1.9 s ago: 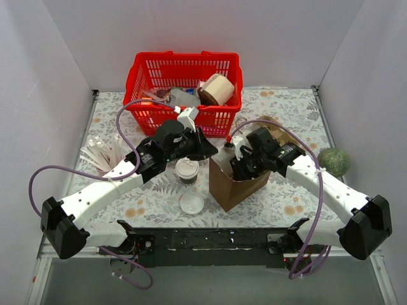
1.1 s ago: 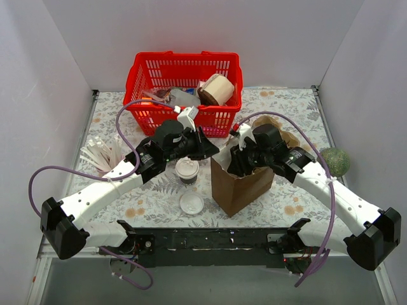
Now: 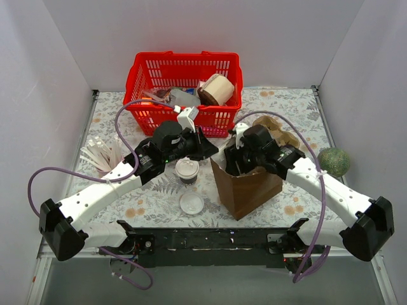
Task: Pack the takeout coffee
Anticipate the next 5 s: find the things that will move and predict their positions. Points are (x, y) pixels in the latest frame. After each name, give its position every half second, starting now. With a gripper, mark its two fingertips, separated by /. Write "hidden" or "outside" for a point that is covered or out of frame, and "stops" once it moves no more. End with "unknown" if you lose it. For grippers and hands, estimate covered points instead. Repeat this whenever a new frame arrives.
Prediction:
brown paper bag: (245, 179) (234, 160) (237, 156) (242, 156) (244, 155) (242, 154) (255, 150) (260, 143) (260, 156) (264, 158) (264, 158)
brown pulp cup carrier: hidden (239, 163) (240, 160) (242, 159) (242, 158) (240, 160) (253, 154) (258, 153) (258, 163) (261, 165) (261, 165)
robot's left gripper: (218, 149)/(218, 149) (219, 147)/(220, 147) (220, 144)/(221, 144) (228, 147)/(229, 147) (230, 149)/(231, 149) (232, 152)/(237, 152) (226, 161)/(241, 171) (211, 160)/(231, 164) (180, 169)/(204, 164) (166, 154)/(187, 143) (154, 165)/(173, 152)
robot's right gripper: (226, 170)/(238, 163) (234, 140)/(255, 135) (255, 129)/(278, 131) (261, 139)/(283, 143) (269, 129)/(291, 135) (265, 146)/(265, 146) (269, 128)/(269, 128) (272, 123)/(272, 123) (268, 134)/(268, 134) (269, 111)/(292, 110) (212, 104)/(234, 94)

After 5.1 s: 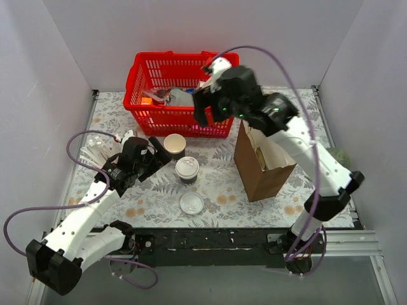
black coffee cup with white lid: (187, 170) (187, 170) (187, 170) (186, 171) (185, 173) (185, 167) (195, 147) (247, 91) (271, 107) (262, 122) (271, 121)
robot's left gripper: (153, 169)/(171, 156) (161, 178)/(176, 164) (167, 176)/(180, 162) (170, 175)/(181, 162) (173, 176)/(182, 165) (173, 176)/(184, 164) (163, 152)/(176, 142) (168, 142)/(183, 134) (173, 143)/(188, 136) (178, 147)/(193, 138) (181, 148)/(195, 140)
robot's right gripper: (195, 116)/(216, 105) (187, 158)/(202, 150) (192, 157)/(200, 154) (191, 161)/(196, 159) (191, 162)/(193, 161) (195, 162)/(195, 162) (199, 142)/(199, 142) (284, 82)/(284, 82) (290, 106)/(290, 106) (284, 123)/(284, 123) (296, 120)/(296, 120)

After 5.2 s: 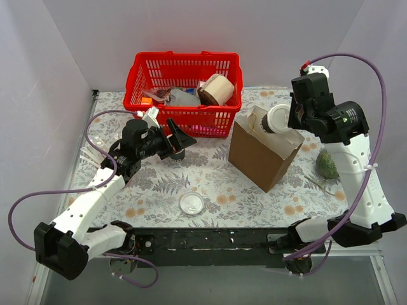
black coffee cup with white lid: (276, 119) (268, 124) (264, 130) hidden hidden hidden hidden hidden hidden hidden hidden
robot's left gripper: (181, 148)/(196, 140) (181, 148)/(196, 140) (181, 150)/(196, 142) (182, 153)/(197, 145) (181, 156)/(196, 148) (181, 157)/(196, 149) (180, 158)/(196, 150) (180, 158)/(195, 150) (179, 158)/(195, 150) (174, 152)/(190, 144) (129, 143)/(151, 128)
robot's right gripper: (297, 119)/(297, 119) (284, 122)/(284, 122) (278, 128)/(278, 128) (271, 132)/(271, 132) (266, 140)/(266, 140) (263, 141)/(263, 141) (262, 142)/(262, 142) (259, 143)/(265, 142) (259, 129)/(271, 130) (257, 105)/(279, 105) (239, 137)/(254, 121)

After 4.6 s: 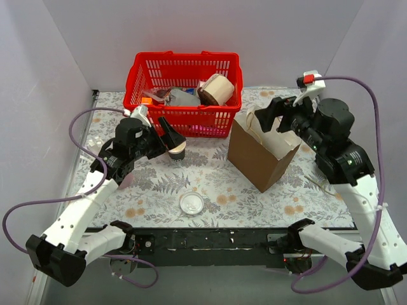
white wrapped straw: hidden hidden (115, 156) (115, 156) (115, 156) (115, 156) (114, 151) (111, 144) (123, 105) (170, 133) (186, 145)
robot's left gripper: (166, 146)/(184, 137) (120, 143)/(142, 127) (104, 139)/(119, 126) (107, 138)/(116, 130) (108, 141)/(115, 135) (111, 141)/(111, 140) (101, 130)/(102, 130) (99, 122)/(100, 121) (102, 84)/(103, 83) (168, 121)/(168, 121) (172, 128)/(172, 129)
robot's right gripper: (256, 110)/(278, 104) (237, 146)/(251, 130) (243, 140)/(260, 127) (246, 137)/(264, 126) (248, 136)/(267, 125) (249, 135)/(268, 125) (245, 138)/(264, 126) (240, 140)/(256, 127) (228, 142)/(236, 121) (193, 140)/(198, 119) (175, 146)/(179, 136)

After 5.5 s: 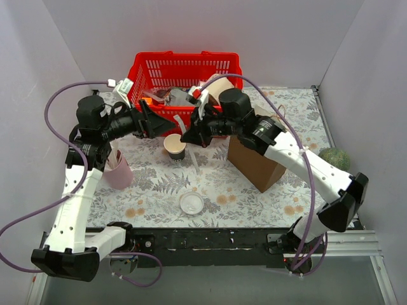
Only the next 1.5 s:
white wrapped straw: (188, 144) (246, 108) (282, 105) hidden
robot's left gripper: (162, 122)/(175, 123) (153, 135)/(168, 132) (155, 142)/(169, 137) (155, 143)/(170, 138)
robot's right gripper: (181, 138)/(181, 138) (255, 91)/(255, 91) (280, 107)/(280, 107) (270, 132)/(287, 130)

